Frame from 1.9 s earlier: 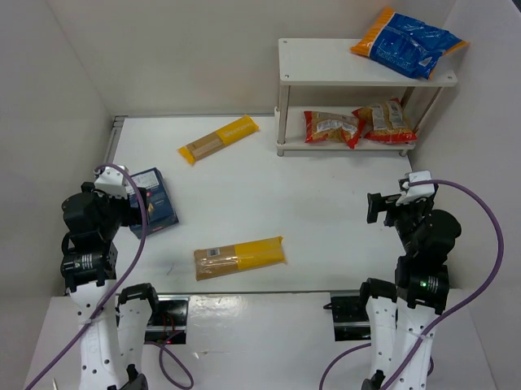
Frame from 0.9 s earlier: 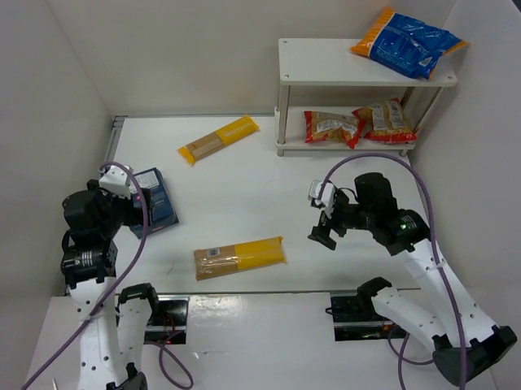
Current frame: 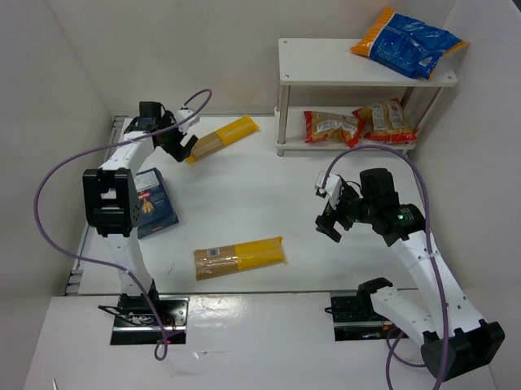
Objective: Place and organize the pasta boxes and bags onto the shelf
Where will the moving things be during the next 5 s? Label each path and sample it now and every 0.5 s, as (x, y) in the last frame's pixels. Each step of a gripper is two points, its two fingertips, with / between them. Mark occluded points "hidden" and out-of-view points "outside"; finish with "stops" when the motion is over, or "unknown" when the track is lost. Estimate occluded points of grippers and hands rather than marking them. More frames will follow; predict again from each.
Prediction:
yellow spaghetti bag: (219, 139) (219, 139) (219, 139) (220, 145) (222, 183) (225, 206) (227, 210) (227, 210) (226, 209) (226, 208) (234, 198)
robot's left gripper: (174, 138)/(190, 155) (195, 143)/(207, 159) (188, 142)/(203, 158) (197, 152)/(197, 153) (188, 195)/(189, 199) (194, 205)/(195, 210) (197, 212)/(199, 217) (197, 211)/(199, 216) (197, 211)/(199, 215) (193, 205)/(195, 210) (161, 169)/(187, 185)
robot's right gripper: (317, 228)/(328, 202) (318, 227)/(330, 201) (319, 226)/(331, 200) (319, 226)/(332, 200) (319, 227)/(332, 200) (301, 229)/(307, 202) (258, 208)/(259, 185) (247, 221)/(243, 200) (240, 219)/(236, 199) (237, 216)/(235, 210) (250, 211)/(251, 204)

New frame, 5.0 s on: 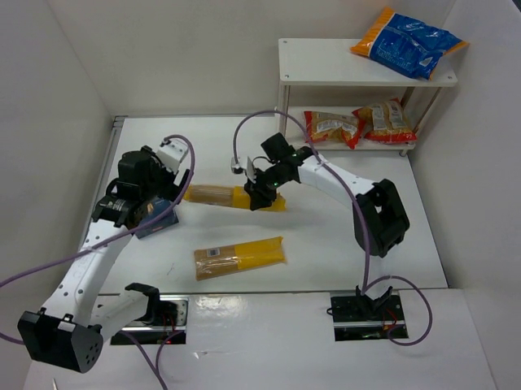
yellow spaghetti bag: (234, 197) (246, 128) (269, 89) (310, 66) (333, 45) (343, 45) (344, 45) (336, 52) (321, 85) (319, 140) (321, 170)
robot's left gripper: (158, 168)/(184, 183) (131, 175)/(162, 181) (131, 177)/(162, 183) (133, 178)/(164, 184) (136, 180)/(166, 187) (138, 181)/(167, 188) (140, 182)/(169, 190) stops
robot's right gripper: (251, 209)/(251, 202) (256, 163)/(261, 156) (275, 91)/(283, 86) (311, 89)/(319, 86) (330, 76)/(339, 75) (338, 74)/(348, 73) (339, 73)/(349, 71) (335, 74)/(345, 72) (313, 105)/(322, 101) (316, 161)/(326, 157) (323, 188)/(332, 184)

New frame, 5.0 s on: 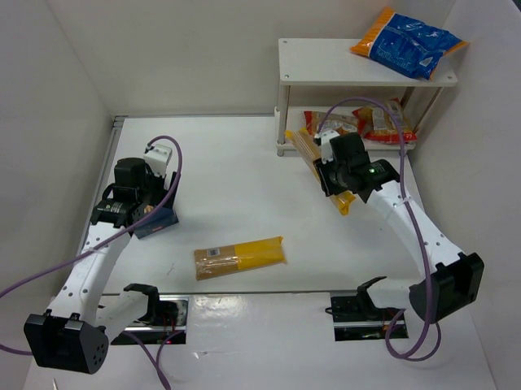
yellow spaghetti bag: (321, 170) (312, 156) (305, 141) (299, 136) (299, 132) (301, 130) (301, 131) (299, 133) (298, 120) (301, 121) (339, 121)
robot's right gripper: (323, 188)/(332, 184) (309, 174)/(318, 171) (301, 156)/(310, 154) (296, 153)/(304, 152) (298, 144)/(306, 143) (298, 143)/(306, 142) (297, 143)/(305, 144) (294, 145)/(302, 146) (293, 133)/(301, 134) (295, 136)/(304, 137) (333, 133)/(343, 131)

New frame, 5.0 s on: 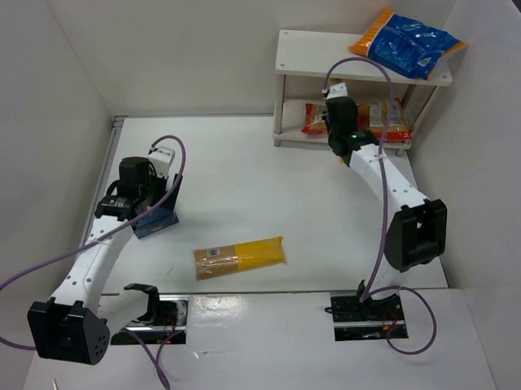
yellow spaghetti bag: (341, 121) (368, 119) (359, 122) (360, 117) (357, 113) (357, 116) (359, 119) stops
robot's right gripper: (340, 133)/(349, 130) (376, 137)/(385, 133) (365, 141)/(374, 137) (367, 128)/(376, 125) (365, 124)/(373, 121) (359, 124)/(379, 116) (357, 125)/(379, 117) (343, 125)/(373, 116) (337, 175)/(366, 169) (343, 184)/(372, 179) (341, 185)/(370, 179)

